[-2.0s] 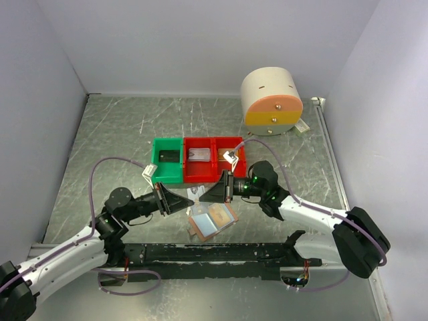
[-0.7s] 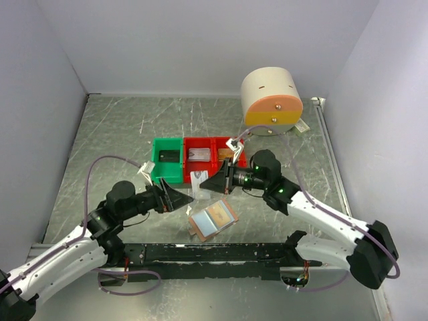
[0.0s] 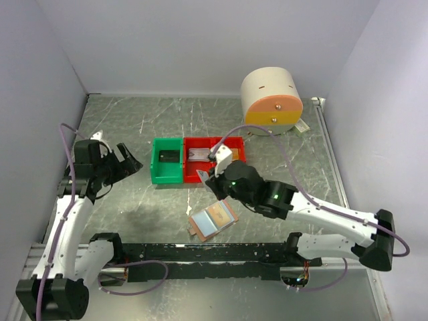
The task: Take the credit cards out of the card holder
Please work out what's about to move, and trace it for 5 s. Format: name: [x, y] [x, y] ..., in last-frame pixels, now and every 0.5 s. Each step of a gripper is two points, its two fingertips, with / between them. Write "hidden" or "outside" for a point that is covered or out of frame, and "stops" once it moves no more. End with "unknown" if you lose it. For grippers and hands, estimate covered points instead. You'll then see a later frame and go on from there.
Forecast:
silver credit card: [205, 179] hidden hidden hidden hidden hidden hidden hidden [200, 154] stops
robot's left gripper: [123, 175]/[141, 165] [119, 169]/[138, 162] [116, 168]/[136, 161] [115, 168]/[135, 161] [115, 168]/[135, 161] [116, 168]/[135, 162] [116, 168]/[136, 162] [116, 168]/[136, 162] [119, 168]/[139, 162] [132, 174]/[148, 168] [161, 199]/[177, 195]
robot's right gripper: [207, 181]/[207, 181] [197, 166]/[197, 166] [200, 155]/[200, 154] [200, 155]/[200, 154] [199, 149]/[199, 149] [200, 150]/[200, 149] [202, 156]/[202, 150] [202, 158]/[203, 151] [203, 145]/[213, 133] [222, 179]/[240, 176] [223, 193]/[240, 194]

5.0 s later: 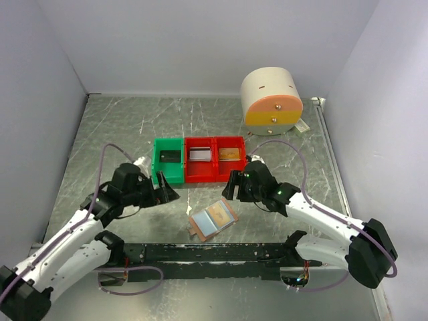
robot's left gripper: [161, 200]/[178, 195] [178, 226]/[194, 223] [188, 228]/[189, 228] [184, 223]/[184, 223] [184, 222]/[184, 222] [184, 222]/[184, 222] [184, 222]/[184, 222] [176, 223]/[190, 222] [191, 209]/[204, 209] [189, 221]/[194, 221] [191, 221]/[194, 221]
robot's right gripper: [223, 193]/[240, 194] [223, 207]/[234, 209] [219, 215]/[228, 216] [217, 209]/[227, 209] [213, 214]/[220, 214] [215, 212]/[223, 212] [210, 213]/[217, 214] [213, 211]/[221, 212] [214, 212]/[222, 213] [213, 212]/[221, 213] [209, 213]/[215, 214]

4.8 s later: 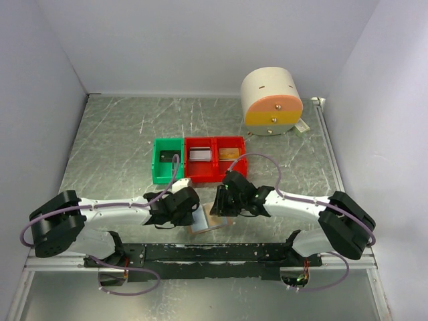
gold credit card: [215, 215] [216, 214] [216, 214] [216, 214] [216, 214] [217, 214] [216, 214] [216, 213] [210, 214] [204, 216] [203, 218]
robot's left gripper: [189, 221]/[193, 221] [191, 221]/[194, 221] [191, 221]/[194, 221] [191, 221]/[194, 221] [191, 221]/[194, 221] [191, 221]/[193, 221] [191, 221]/[193, 221] [191, 221]/[193, 221] [190, 221]/[192, 221] [180, 220]/[185, 219] [180, 219]/[188, 218]
robot's right gripper: [211, 213]/[218, 214] [215, 212]/[222, 213] [215, 212]/[223, 213] [216, 211]/[224, 212] [214, 213]/[222, 213] [211, 214]/[224, 213] [211, 214]/[224, 212] [209, 215]/[220, 214] [201, 214]/[212, 214] [186, 219]/[198, 219] [193, 206]/[204, 208]

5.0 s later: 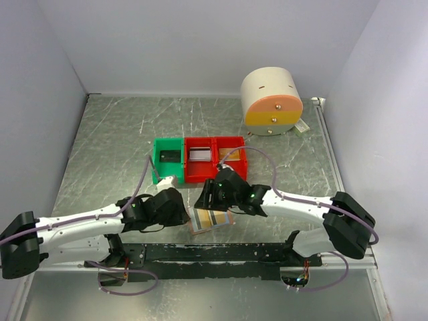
robot's left gripper: [181, 219]/[189, 218] [191, 219]/[200, 219] [190, 224]/[196, 224] [191, 224]/[195, 224] [191, 225]/[194, 224] [191, 224]/[193, 224] [191, 225]/[193, 224] [191, 224]/[194, 224] [197, 215]/[201, 215] [198, 219]/[199, 219] [198, 219]/[199, 219]
robot's right gripper: [195, 206]/[206, 207] [202, 213]/[210, 215] [203, 217]/[208, 218] [203, 216]/[207, 217] [205, 217]/[206, 217] [208, 215]/[209, 215] stops

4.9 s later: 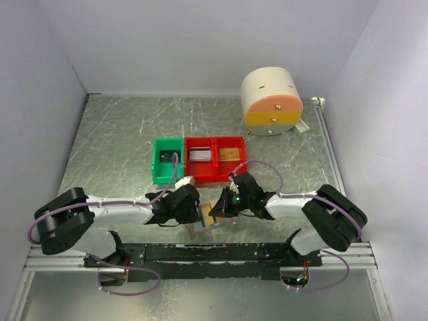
gold credit card: [207, 215] [208, 215] [209, 214] [215, 206] [224, 183] [231, 163] [230, 157] hidden hidden hidden hidden
robot's left gripper: [198, 219]/[199, 219] [199, 219]/[199, 219] [199, 219]/[199, 219] [192, 221]/[192, 221] [177, 211]/[191, 211] [149, 184]/[168, 181] [140, 174]/[160, 176] [135, 174]/[156, 175] [132, 174]/[154, 174] stops
robot's right gripper: [210, 214]/[210, 214] [209, 213]/[211, 214] [208, 214]/[209, 214] [215, 210]/[215, 210] [223, 185]/[223, 185] [233, 164]/[234, 164] [237, 155]/[238, 154] [232, 154]/[232, 154] [229, 152]/[229, 151] [229, 150]/[229, 150] [228, 156]/[229, 152]

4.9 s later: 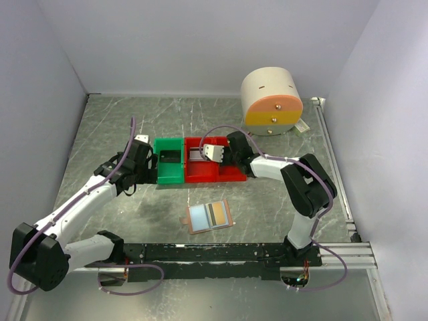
robot's left gripper: [131, 175]/[152, 176] [131, 176]/[152, 176] [132, 176]/[153, 177] [151, 175]/[170, 176] [188, 193]/[201, 195] [198, 209]/[210, 209] [203, 213]/[212, 212] [207, 212]/[211, 211] [205, 214]/[209, 213] stops
robot's right gripper: [228, 155]/[229, 151] [228, 158]/[229, 151] [227, 146]/[232, 138] [224, 151]/[239, 150] [209, 194]/[217, 195] [218, 206]/[223, 207] [221, 210]/[225, 211] stops

